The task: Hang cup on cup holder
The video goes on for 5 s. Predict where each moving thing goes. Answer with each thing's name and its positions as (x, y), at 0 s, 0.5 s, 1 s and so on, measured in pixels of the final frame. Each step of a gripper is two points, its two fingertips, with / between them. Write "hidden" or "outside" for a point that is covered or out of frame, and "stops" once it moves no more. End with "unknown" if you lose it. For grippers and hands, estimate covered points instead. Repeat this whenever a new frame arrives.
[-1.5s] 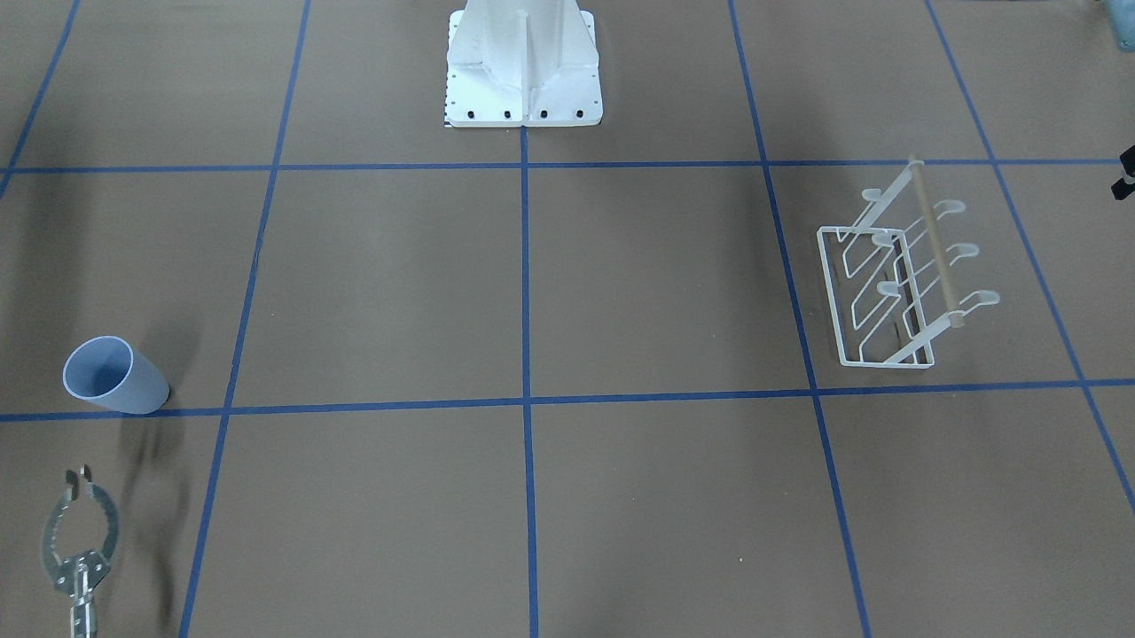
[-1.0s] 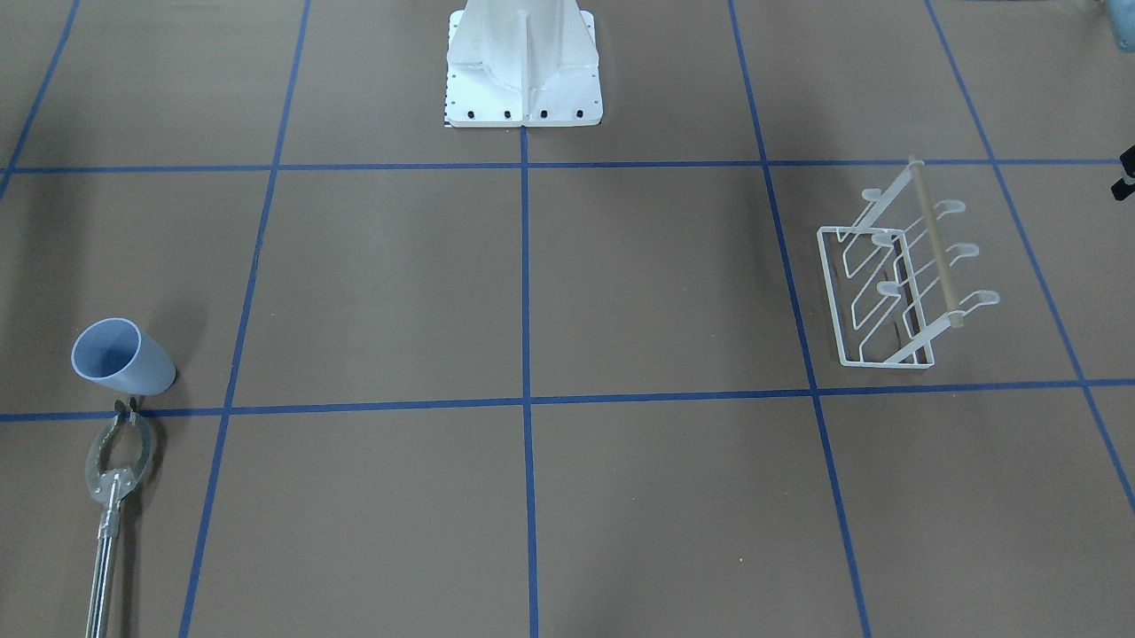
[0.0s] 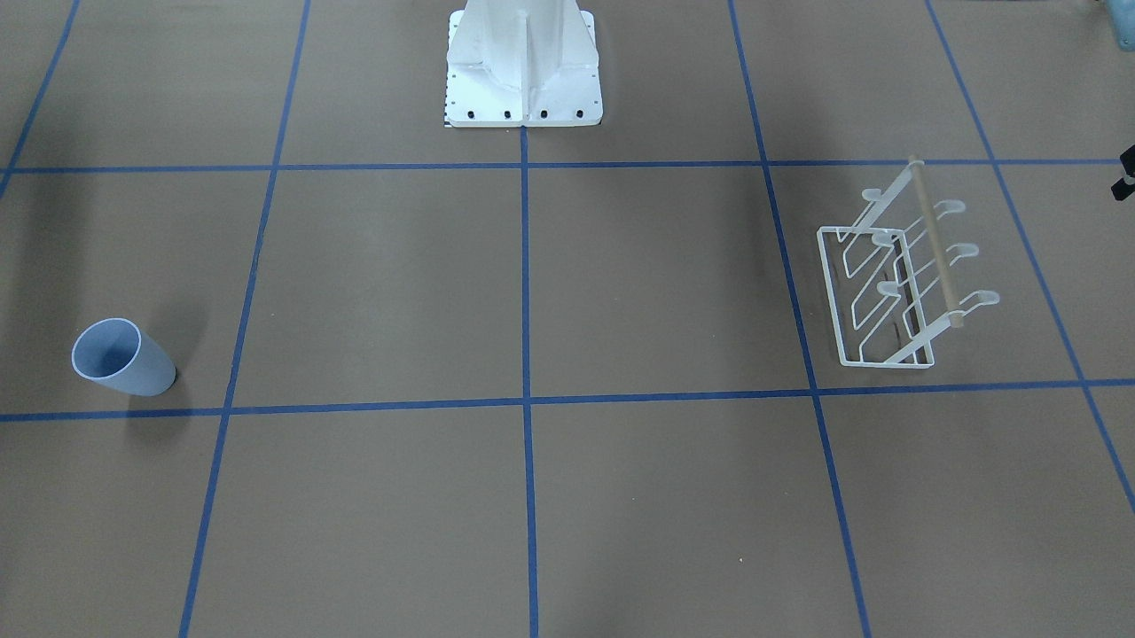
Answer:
light blue cup: (124, 358) (124, 358) (124, 358) (124, 358) (124, 358) (124, 358) (124, 358) (124, 358) (125, 357) (143, 344) (161, 332)
robot's right gripper: outside outside outside outside outside outside (40, 309)/outside (91, 346)/(15, 363) (105, 352)/(33, 367) (95, 358)/(83, 361) (79, 348)/(76, 349)

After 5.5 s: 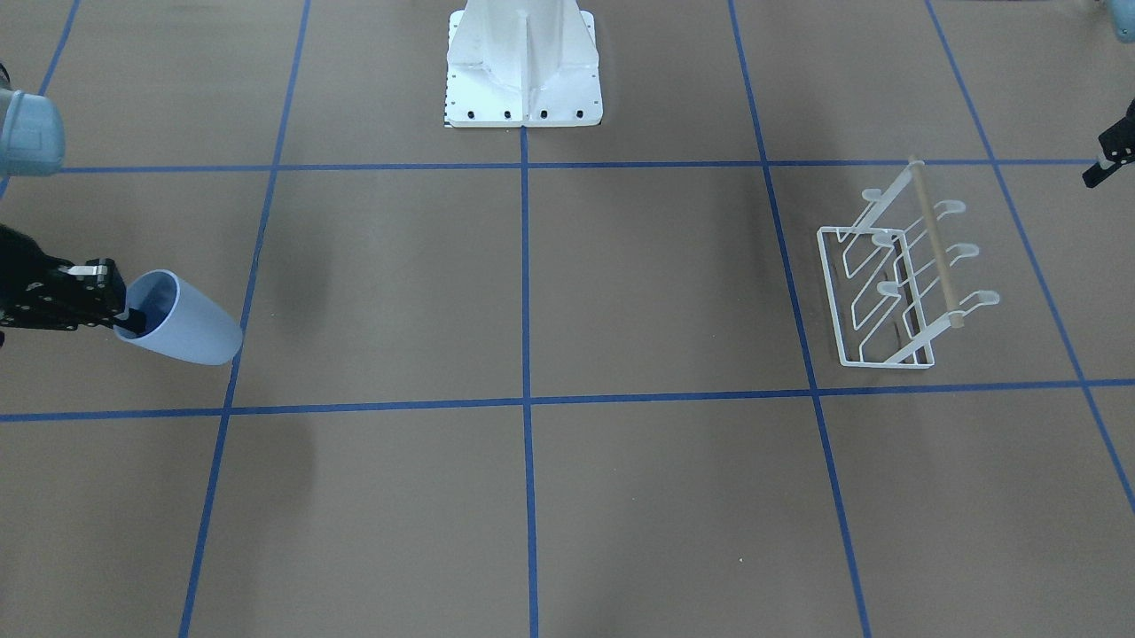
light blue cup: (179, 319) (299, 279) (350, 235) (393, 192) (431, 165) (465, 146) (489, 124) (480, 96) (486, 77) (494, 60) (502, 43)
robot's left gripper: outside/(1091, 184) (1071, 212)/(1017, 186) (886, 228)/(835, 203) (739, 215)/(699, 185) (702, 207)/(665, 180) (650, 192)/(619, 165) (596, 149)/(585, 114) (581, 113)/(592, 74) (566, 97)/(577, 59) (542, 72)/(552, 30) (534, 68)/(544, 25)
robot's right gripper: (139, 324)/(135, 325) (267, 283)/(264, 284) (325, 254)/(322, 255) (360, 206)/(357, 208) (385, 182)/(383, 185) (419, 159)/(418, 161) (470, 131)/(469, 133) (458, 106)/(458, 107) (475, 73)/(475, 75) (480, 59)/(481, 60) (483, 52)/(483, 53)

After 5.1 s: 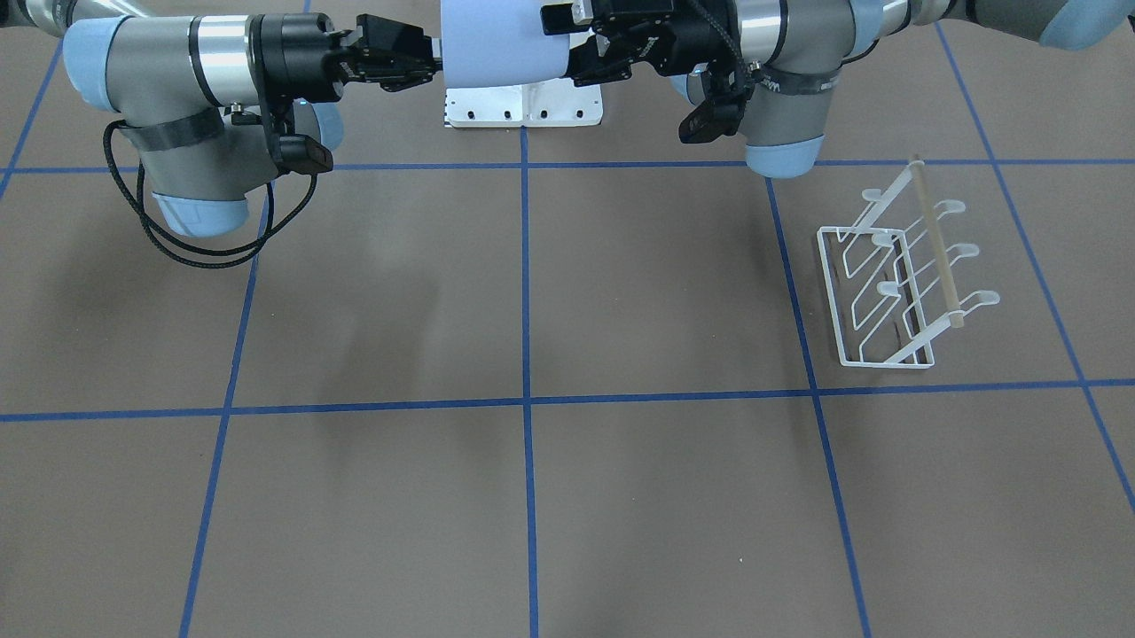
light blue cup: (504, 41) (513, 54) (523, 67) (556, 110) (673, 232) (864, 303) (892, 283) (920, 262) (916, 266) (906, 274) (897, 284)
robot's left gripper: (533, 67)/(543, 24) (528, 63)/(534, 31) (529, 63)/(535, 33) (577, 123)/(581, 85) (703, 240)/(689, 209) (904, 295)/(872, 276) (987, 271)/(934, 260) (967, 242)/(908, 243) (958, 259)/(900, 262) (946, 263)/(890, 266) (936, 272)/(882, 274)
robot's right gripper: (483, 51)/(483, 53) (482, 52)/(482, 53) (455, 45)/(461, 70) (341, 72)/(359, 123) (258, 174)/(250, 229) (118, 256)/(77, 301) outside outside outside stops

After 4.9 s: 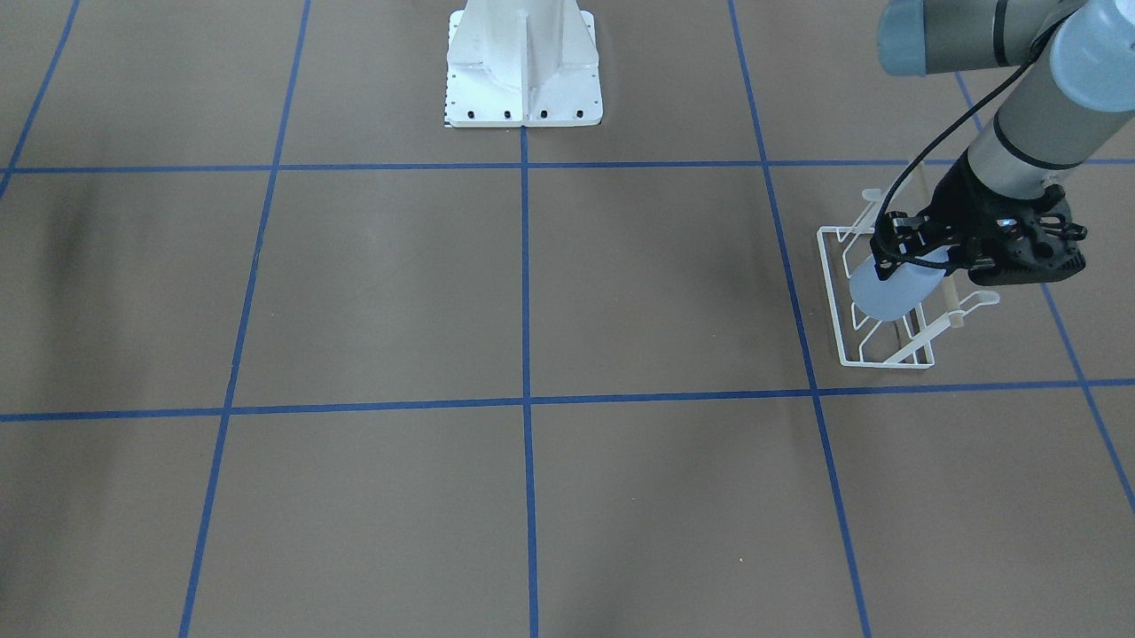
light blue cup: (897, 282) (897, 296) (887, 304) (875, 310) stops
robot's left gripper: (937, 269)/(882, 271) (936, 284)/(882, 286) (935, 286)/(882, 287) (944, 285)/(879, 285) (999, 269)/(924, 263) outside/(1071, 235) outside/(1112, 224) outside/(1114, 222) outside/(1094, 206) stops

